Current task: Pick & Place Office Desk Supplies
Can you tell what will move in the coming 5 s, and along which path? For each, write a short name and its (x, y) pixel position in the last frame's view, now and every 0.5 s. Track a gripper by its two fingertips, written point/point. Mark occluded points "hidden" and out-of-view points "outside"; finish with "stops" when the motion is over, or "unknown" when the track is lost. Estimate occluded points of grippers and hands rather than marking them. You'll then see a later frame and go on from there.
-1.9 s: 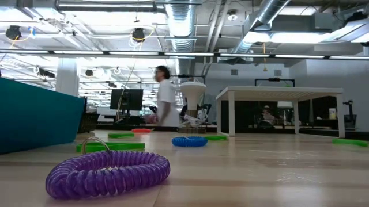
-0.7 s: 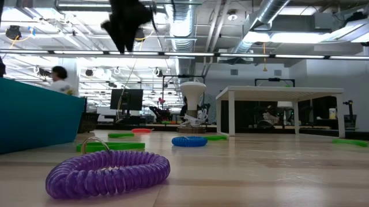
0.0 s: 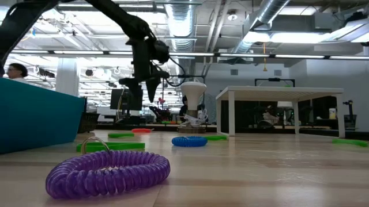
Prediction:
red coil keychain: (142, 131) (142, 131) (142, 131) (142, 131) (142, 131) (142, 131) (143, 131) (144, 131) (139, 102) (117, 89) (92, 80)
robot's left gripper: (140, 103)/(151, 102) (127, 115)/(136, 116) (131, 120)/(142, 120) (136, 120)/(143, 120) (139, 121)/(144, 121) (136, 131)/(141, 131) (135, 132)/(140, 132) (130, 137)/(132, 137) (135, 104)/(135, 104) (114, 40)/(114, 40) (90, 53)/(90, 53)

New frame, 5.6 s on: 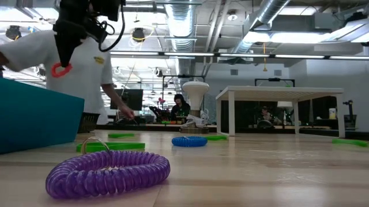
red coil keychain: (61, 70) (30, 83) hidden hidden hidden hidden hidden hidden hidden hidden hidden
purple coil keychain: (108, 173) (108, 173) (108, 173) (108, 173) (108, 173) (108, 173) (108, 173) (108, 173) (108, 173) (108, 173) (123, 106)
robot's left gripper: (64, 66)/(64, 66) (30, 83)/(30, 83) (4, 86)/(4, 86) (11, 89)/(11, 89) (17, 91)/(20, 92) (26, 90)/(30, 91) (112, 23)/(113, 11) outside (93, 44)/(63, 7) (116, 120)/(107, 110) (108, 171)/(99, 175)

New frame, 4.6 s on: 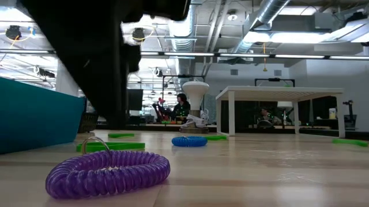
purple coil keychain: (108, 173) (126, 89) (144, 6) (160, 42) (62, 75) hidden hidden hidden hidden hidden hidden
robot's left gripper: (111, 129)/(101, 121) (107, 178)/(100, 184) (162, 13)/(162, 12) (158, 57)/(158, 57) (59, 68)/(59, 68) (5, 89)/(6, 89) (5, 91)/(6, 91) (9, 92)/(21, 94) (79, 74)/(86, 68) (138, 105)/(140, 99) (191, 121)/(196, 120)

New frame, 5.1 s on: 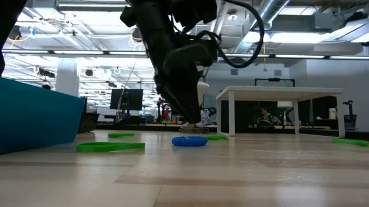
blue coil keychain: (190, 141) (189, 141) (189, 139) (163, 126) (99, 104) (36, 82) hidden hidden hidden hidden hidden
robot's left gripper: (191, 123)/(196, 123) (188, 130)/(193, 130) (185, 148)/(188, 148) (198, 125)/(199, 125) (122, 86)/(122, 86) (40, 83)/(40, 83) (23, 100)/(23, 100) (27, 102)/(27, 102) (30, 100)/(32, 104) (33, 93)/(39, 100) (25, 86)/(36, 92)

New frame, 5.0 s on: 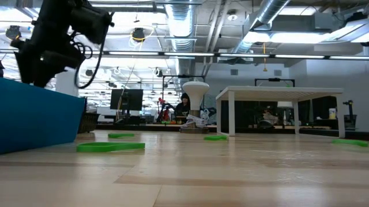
robot's left gripper: (25, 86)/(36, 92) (42, 92)/(43, 92) (78, 89)/(85, 86) (158, 14)/outside outside outside outside outside outside outside outside
robot's right gripper: outside outside outside outside outside outside (333, 35)/(333, 36) outside outside outside outside

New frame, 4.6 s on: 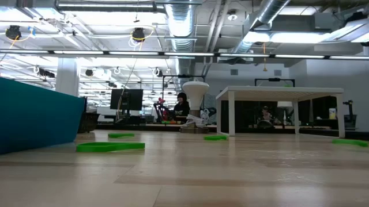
yellow-green coil keychain: hidden hidden (102, 36) (56, 66) (35, 86) (36, 86) hidden hidden hidden hidden hidden
robot's left gripper: outside outside (108, 38)/(109, 37) (50, 70)/(50, 70) (37, 87)/(38, 87) (38, 87)/(39, 88) (32, 84)/(43, 89) (117, 49)/(127, 36) outside outside outside
robot's right gripper: outside outside outside outside outside outside outside outside/(237, 15) (245, 43)/(258, 53) (246, 77)/(260, 80) (246, 86)/(255, 87)

